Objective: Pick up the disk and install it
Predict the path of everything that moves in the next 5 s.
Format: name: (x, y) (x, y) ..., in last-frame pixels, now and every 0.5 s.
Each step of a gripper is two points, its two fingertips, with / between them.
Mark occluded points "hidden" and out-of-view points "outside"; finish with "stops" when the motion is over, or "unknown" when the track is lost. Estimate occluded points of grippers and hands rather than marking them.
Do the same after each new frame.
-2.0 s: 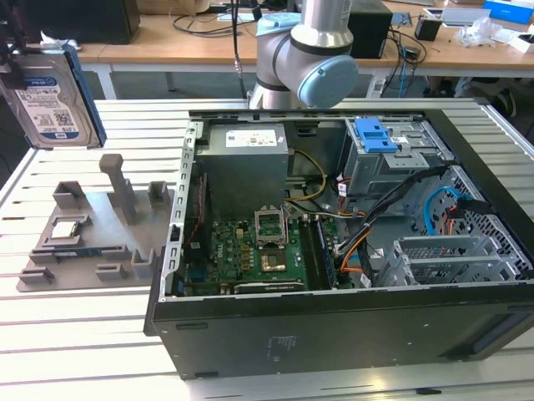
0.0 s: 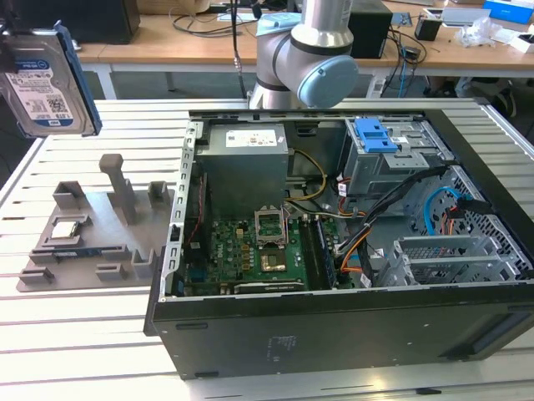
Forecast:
hard disk in blue caddy: (44, 83) (42, 78) (40, 73) (38, 69) (36, 64) (34, 59) (32, 55) (30, 51) (28, 46) (26, 40) (20, 26)
black robot gripper: (7, 71)/(15, 62) (5, 66)/(13, 57) (3, 61)/(11, 52) (1, 56)/(8, 47) outside outside outside outside outside outside outside

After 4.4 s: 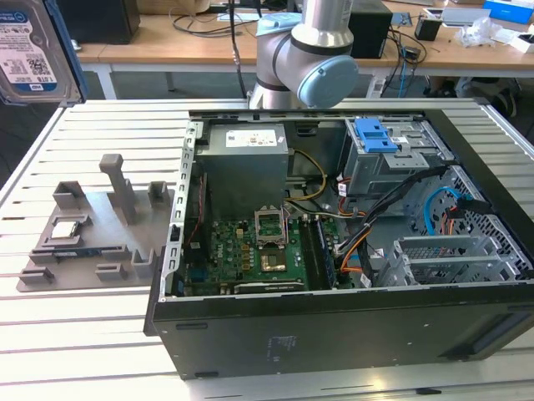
hard disk in blue caddy: (27, 43) (21, 29) (16, 15) (12, 5) (9, 0) (15, 0) (21, 0) (28, 0) (40, 0) (53, 0) (65, 0)

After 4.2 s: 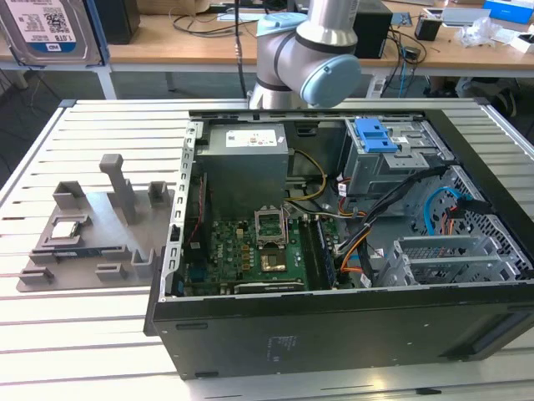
hard disk in blue caddy: (45, 0) (58, 0) (70, 0) (83, 0) (95, 0) (106, 0) (117, 0) (126, 0) (134, 0) (143, 0) (153, 0)

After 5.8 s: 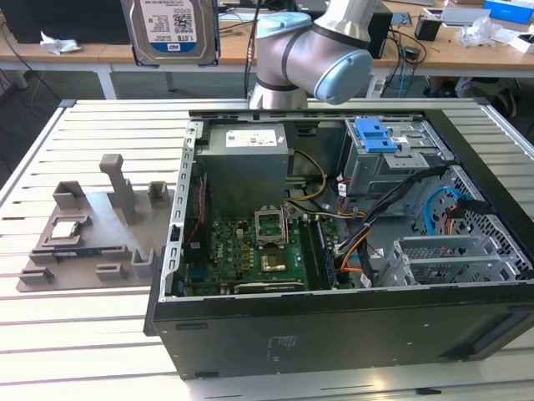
hard disk in blue caddy: (169, 0) (181, 0) (192, 0) (202, 0) (212, 0) (218, 0) (224, 0) (233, 0) (239, 0) (244, 0) (249, 0)

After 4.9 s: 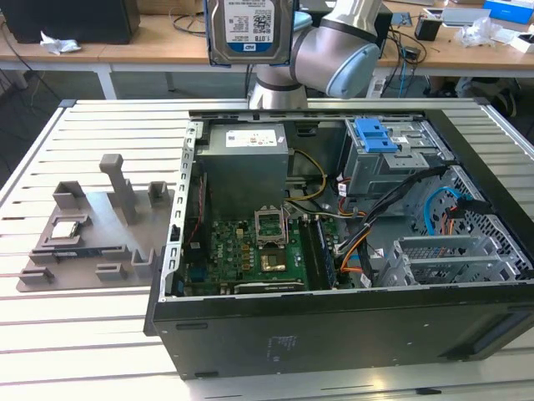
hard disk in blue caddy: (249, 0) (254, 0) (259, 0) (264, 0) (264, 1) (264, 1) (264, 2) (264, 2) (264, 6) (264, 9) (265, 15)

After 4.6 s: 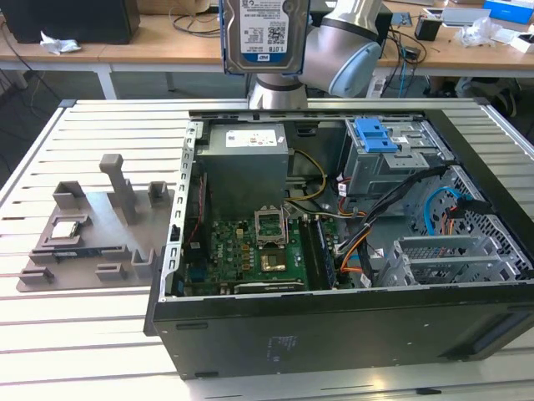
hard disk in blue caddy: (264, 10) (265, 17) (265, 23) (265, 27) (266, 29) (266, 31) (266, 33) (266, 36) (267, 39) (267, 42) (267, 44)
black robot gripper: outside outside outside (246, 7)/(247, 0) (246, 9)/(247, 1) (246, 11)/(247, 3) (246, 13)/(247, 5) (246, 16)/(247, 8) (246, 19)/(247, 10) stops

